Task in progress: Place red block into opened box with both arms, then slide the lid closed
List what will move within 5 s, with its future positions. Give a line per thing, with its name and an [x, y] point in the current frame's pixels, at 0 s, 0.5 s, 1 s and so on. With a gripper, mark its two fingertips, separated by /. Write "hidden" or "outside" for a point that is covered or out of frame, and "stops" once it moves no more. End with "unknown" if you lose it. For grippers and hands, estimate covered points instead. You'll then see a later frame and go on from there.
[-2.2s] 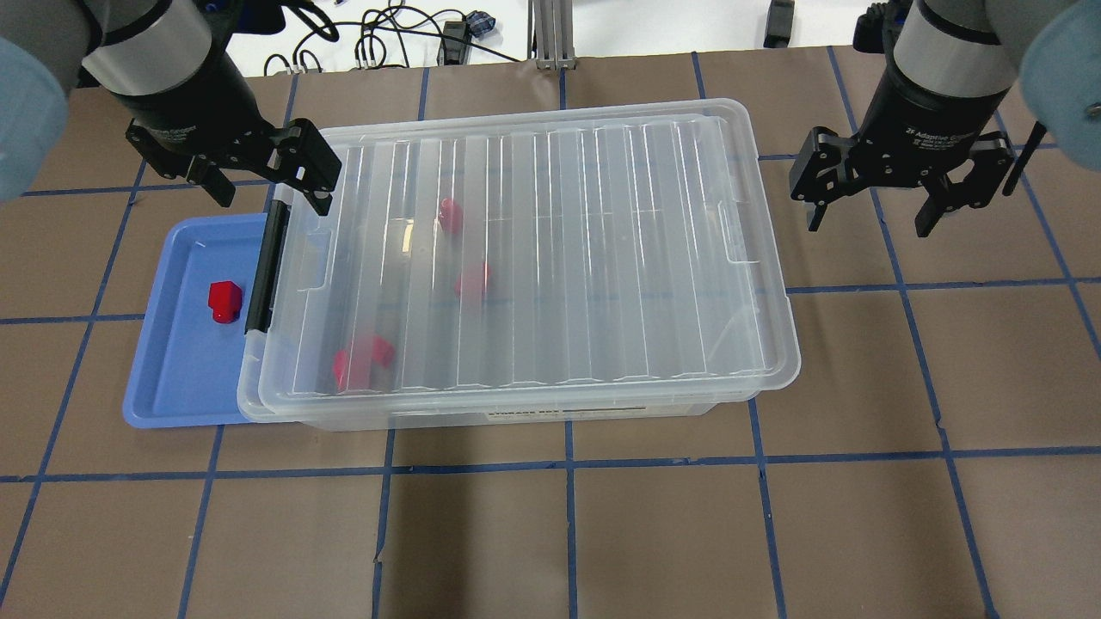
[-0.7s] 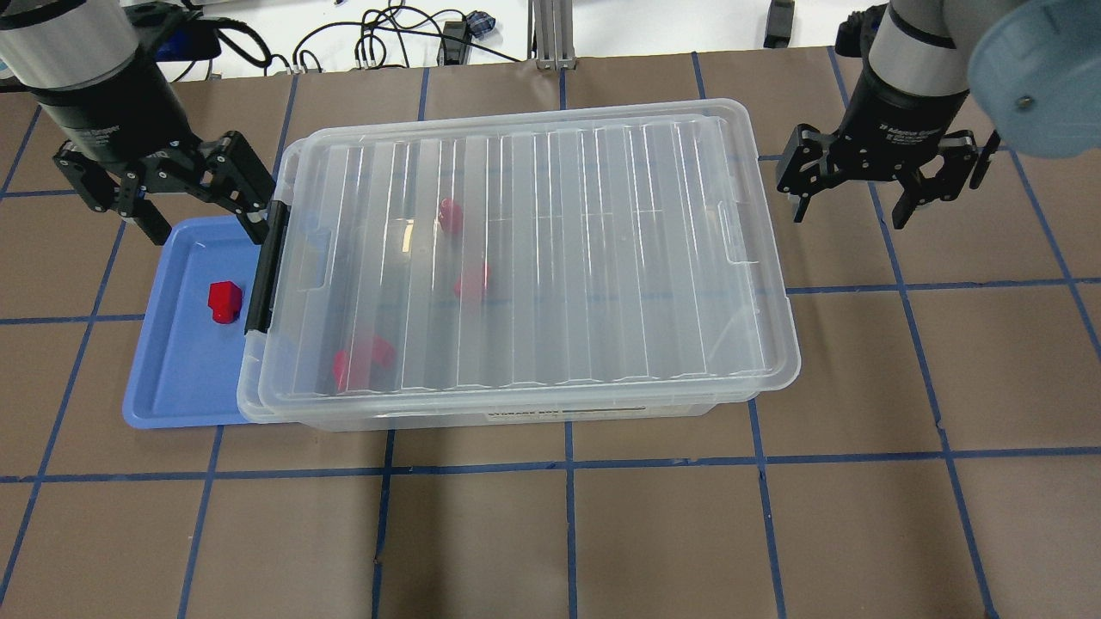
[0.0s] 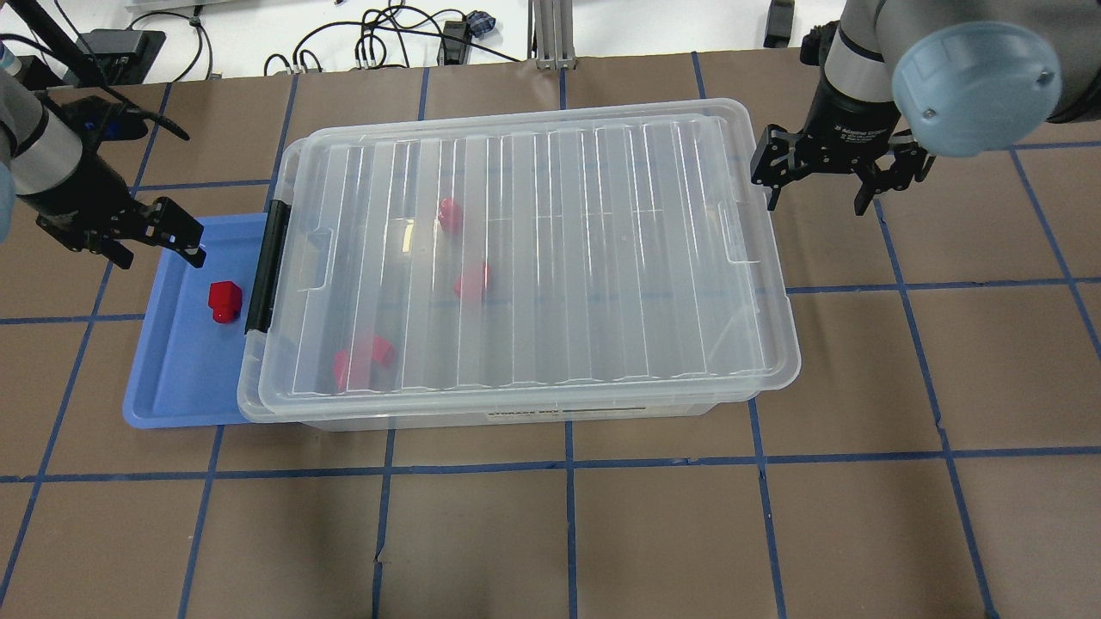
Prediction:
red block: [224, 301] [224, 301] [224, 301] [224, 301] [220, 303] [204, 297] [180, 256] [222, 206] [310, 222] [343, 256] [375, 289]
clear plastic lid: [528, 258] [528, 258] [528, 258] [528, 258] [538, 257] [571, 255] [620, 252] [652, 251] [681, 251] [692, 251] [704, 251]
robot's left gripper: [134, 263]/[202, 261] [168, 279]/[225, 282] [185, 288]/[238, 292] [193, 301]/[247, 297] [199, 308]/[248, 302] [210, 308]/[232, 306] [174, 262]/[197, 260] [216, 198]/[242, 198] [321, 230]/[347, 229] [356, 262]/[380, 261] [370, 293]/[393, 292]
robot's right gripper: [776, 202]/[855, 208] [753, 212]/[828, 217] [749, 217]/[823, 222] [753, 219]/[827, 224] [763, 221]/[837, 224] [795, 218]/[870, 220] [849, 216]/[926, 213] [883, 214]/[960, 206] [917, 215]/[996, 205] [938, 214]/[1018, 202] [944, 203]/[1026, 192]

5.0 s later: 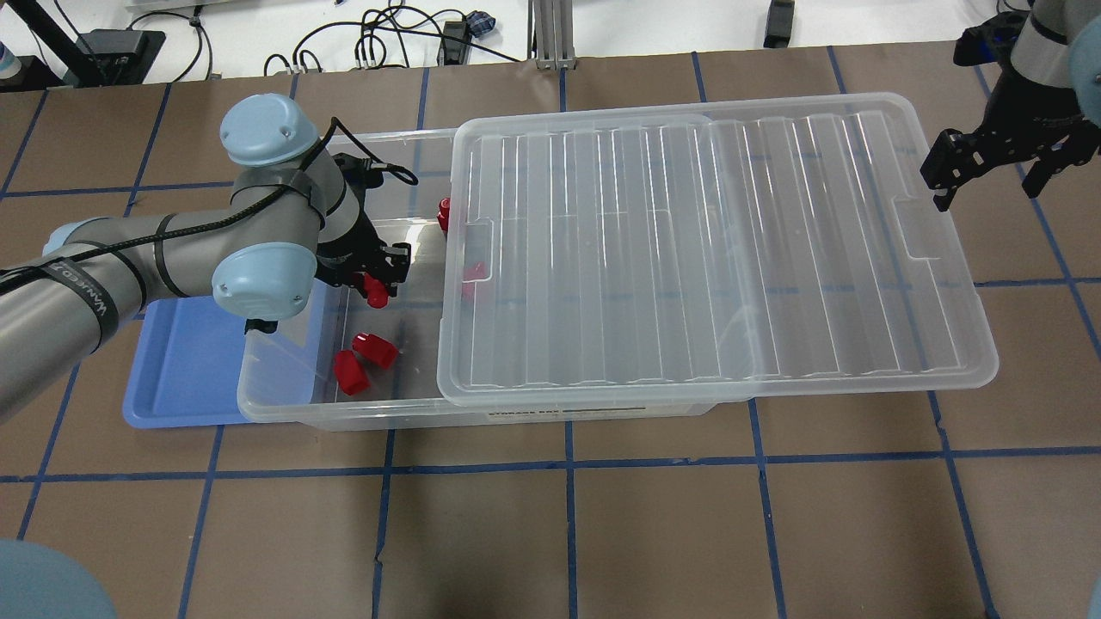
red block: [375, 289] [383, 294] [390, 299] stops
clear plastic lid: [704, 251] [704, 251] [704, 251] [704, 251] [704, 251] [704, 251] [698, 251] [668, 251] [608, 252] [556, 256] [544, 257]
robot's left gripper: [370, 292]/[393, 291] [374, 297]/[398, 296] [352, 253]/[406, 249] [314, 211]/[386, 206] [256, 172]/[343, 167] [262, 193]/[352, 190] [264, 204]/[354, 203] [255, 203]/[346, 201] stops
robot's right gripper: [943, 204]/[1025, 192] [950, 198]/[1035, 186] [949, 195]/[1035, 185] [953, 195]/[1039, 185] [970, 199]/[1056, 190] [983, 224]/[1067, 220] [963, 226]/[1045, 221] [923, 223]/[1004, 218] [861, 220]/[940, 215] [804, 223]/[881, 219] [779, 225]/[855, 222]

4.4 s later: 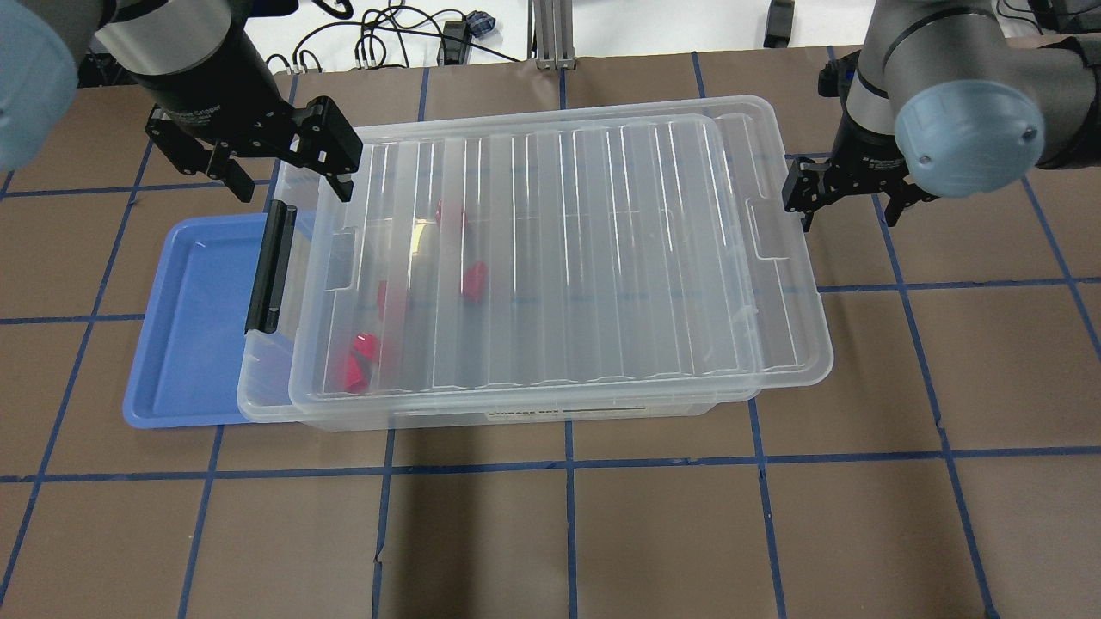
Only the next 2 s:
clear plastic lid: [557, 256] [546, 257] [535, 257] stops
robot's right gripper: [812, 222]/[890, 218] [781, 225]/[856, 222] [784, 211]/[861, 209] [803, 177]/[889, 179] [796, 204]/[888, 208]

